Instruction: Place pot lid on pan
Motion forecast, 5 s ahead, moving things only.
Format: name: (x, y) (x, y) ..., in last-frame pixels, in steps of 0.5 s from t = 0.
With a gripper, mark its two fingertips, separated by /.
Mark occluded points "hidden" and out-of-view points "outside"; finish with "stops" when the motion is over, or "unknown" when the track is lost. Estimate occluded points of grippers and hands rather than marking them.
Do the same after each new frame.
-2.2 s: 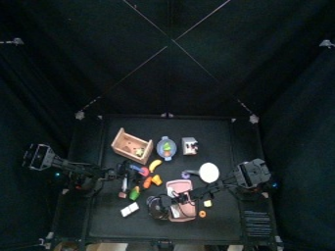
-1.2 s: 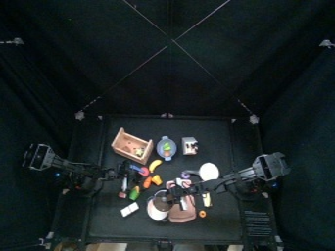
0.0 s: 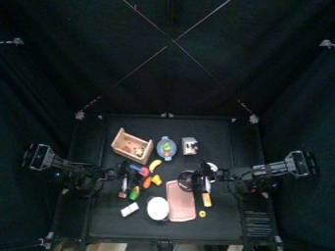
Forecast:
dark round pot lid: (188, 181) (195, 175) (201, 169) (206, 162) (210, 161) (209, 166) (209, 170) stops
right gripper: (187, 179)/(187, 182) (194, 172)/(194, 176) (201, 166)/(201, 169) (207, 160)/(206, 163) (211, 158)/(209, 162) (210, 163)/(209, 167) (210, 168)/(208, 171) stops

